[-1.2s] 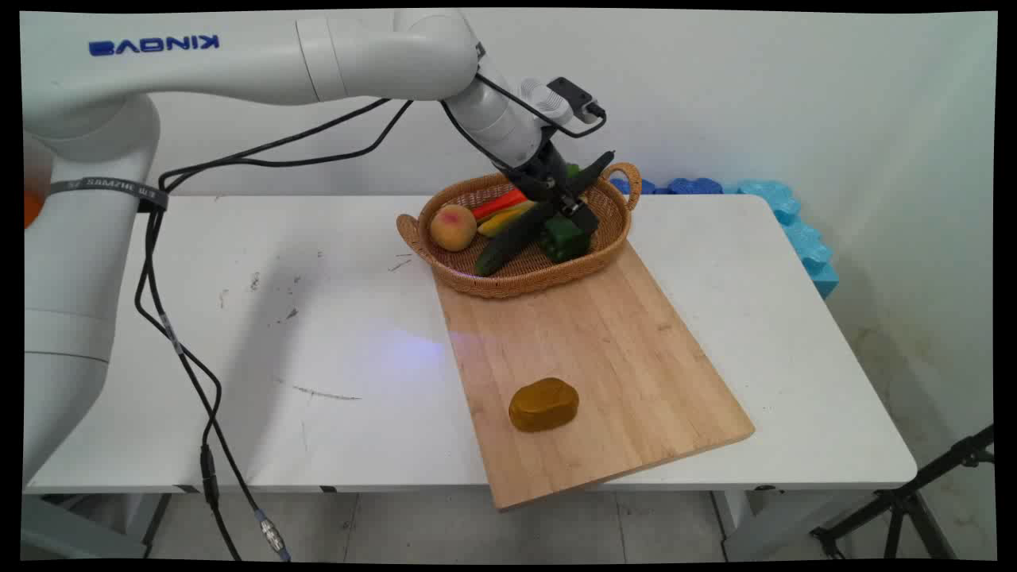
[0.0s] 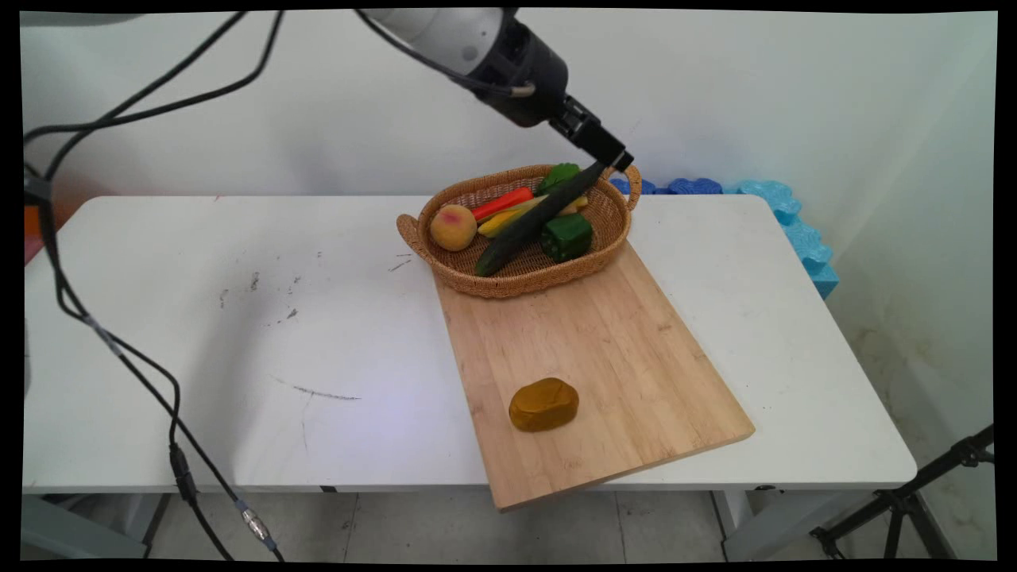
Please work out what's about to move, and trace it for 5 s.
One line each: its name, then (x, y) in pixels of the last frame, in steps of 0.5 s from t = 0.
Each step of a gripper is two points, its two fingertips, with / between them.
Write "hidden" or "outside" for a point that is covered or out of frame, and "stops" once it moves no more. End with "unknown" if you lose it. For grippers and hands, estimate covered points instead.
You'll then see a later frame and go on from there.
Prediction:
brown potato: (543, 404) (543, 404) (543, 404) (543, 404) (543, 404) (547, 406) (553, 408) (563, 356) (555, 268) (512, 216) (502, 216)
black robot gripper: (626, 165)/(602, 133) (592, 248)/(570, 201) (563, 329)/(542, 270) (547, 391)/(528, 328) (545, 419)/(527, 358) (550, 422)/(536, 373) (558, 419)/(547, 386) (565, 367)/(552, 332) (556, 278)/(542, 245) (519, 221)/(504, 191) (507, 220)/(494, 193)

